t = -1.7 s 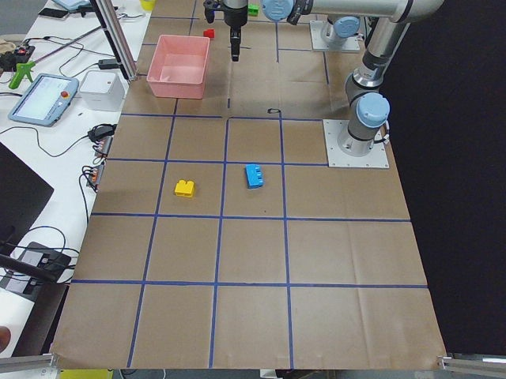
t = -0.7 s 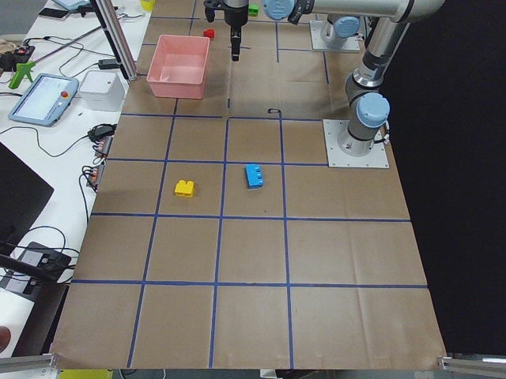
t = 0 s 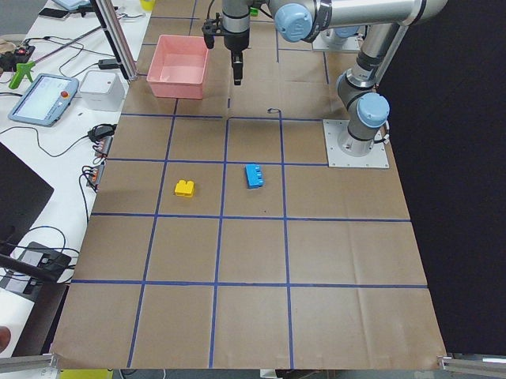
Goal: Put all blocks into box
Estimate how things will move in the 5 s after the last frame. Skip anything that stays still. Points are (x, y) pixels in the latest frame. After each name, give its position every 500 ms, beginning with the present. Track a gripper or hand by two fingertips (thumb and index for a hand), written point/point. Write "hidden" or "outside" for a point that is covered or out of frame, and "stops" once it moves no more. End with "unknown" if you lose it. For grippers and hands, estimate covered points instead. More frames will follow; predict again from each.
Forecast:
person's hand: outside outside outside outside outside (16, 27)/(20, 22) (56, 19)/(64, 10) (57, 19)/(65, 10) (58, 19)/(66, 10) outside outside
robot's left gripper: (238, 86)/(236, 68) (256, 128)/(253, 107) (261, 153)/(262, 131) (253, 153)/(267, 135) (246, 144)/(270, 138) (244, 144)/(268, 145) (242, 156)/(266, 156) (245, 161)/(268, 160) (242, 166)/(264, 165) (242, 170)/(263, 169) (245, 171)/(266, 170)

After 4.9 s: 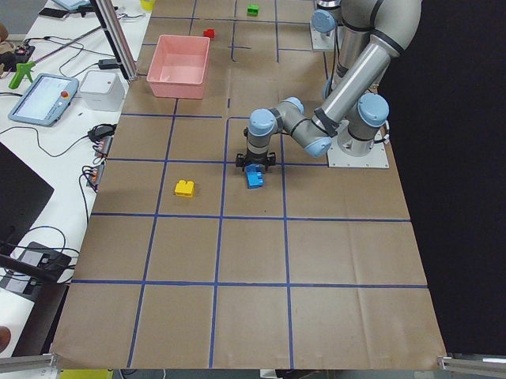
blue block: (254, 176) (254, 177) (254, 177) (253, 177) (249, 174) (237, 151) (223, 128) (197, 100) (180, 71) (181, 49) hidden
robot's left gripper: (244, 170)/(265, 169) (246, 172)/(267, 171) (248, 172)/(268, 171) (249, 173)/(263, 174) (244, 173)/(258, 173) (232, 157)/(248, 156) (214, 129)/(230, 124) (186, 106)/(197, 96) (168, 72)/(173, 60) (176, 56)/(179, 46) (175, 71)/(178, 62)
robot's right gripper: outside outside (252, 5)/outside (253, 8)/(254, 1) (252, 11)/(252, 3) (252, 13)/(251, 5) (253, 13)/(252, 6) (255, 11)/(253, 6) (252, 0)/outside outside outside

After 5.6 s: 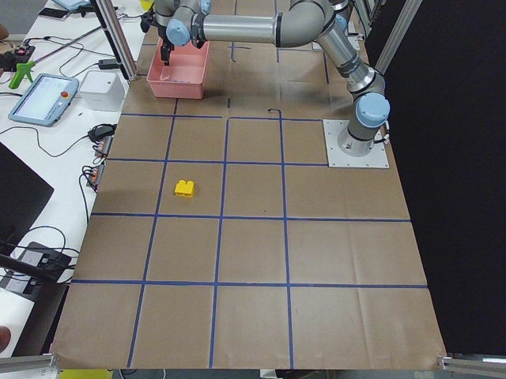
yellow block: (184, 189) (184, 189) (184, 189) (184, 189) (184, 189) (184, 189) (184, 188) (184, 188) (179, 183) (176, 149) (173, 100)
green block: hidden hidden hidden (172, 35) (175, 51) (179, 70) (180, 74) stops
robot's left gripper: (167, 65)/(172, 51) (167, 60)/(170, 43) (167, 105)/(170, 86) (174, 164)/(176, 142) (178, 189)/(179, 167) (180, 193)/(181, 173) (184, 196)/(185, 177) (186, 195)/(188, 181) (182, 193)/(184, 180) (165, 160)/(169, 147) (163, 100)/(164, 89)
robot's right gripper: outside outside (178, 22)/(174, 16) (173, 40)/(169, 34) (179, 43)/(172, 34) (189, 23)/(183, 15) (207, 15)/(204, 6) (207, 27)/(206, 18) (209, 32)/(209, 22) (208, 36)/(209, 26) (213, 41)/(213, 31)

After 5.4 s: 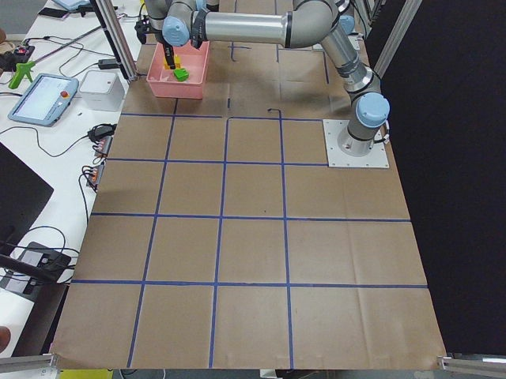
yellow block: (172, 62) (176, 71) (180, 78) (182, 79) stops
red block: hidden hidden hidden hidden (173, 10) (169, 30) (168, 37) (178, 44) (191, 54) (195, 58) (195, 58)
robot's left gripper: (174, 69)/(173, 59) (179, 72)/(177, 63) (176, 72)/(174, 58) (176, 62)/(175, 47) (196, 80)/(198, 63) (219, 83)/(220, 65) (223, 64)/(226, 48) (228, 63)/(230, 47) stops
robot's right gripper: (211, 39)/(212, 30) (211, 38)/(211, 32) (210, 34)/(210, 29) (201, 21)/(200, 17) (181, 15)/(177, 12) (172, 37)/(167, 34) (173, 43)/(167, 40) (179, 46)/(169, 40) (184, 44)/(171, 37) (198, 25)/(186, 19) (220, 2)/outside

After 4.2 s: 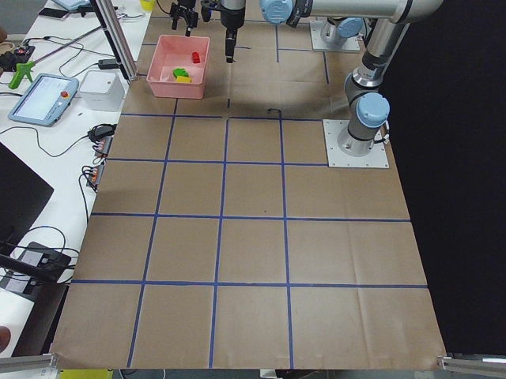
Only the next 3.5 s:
robot's right gripper: (187, 39)/(174, 33) (206, 16)/(195, 11) outside outside outside outside stops

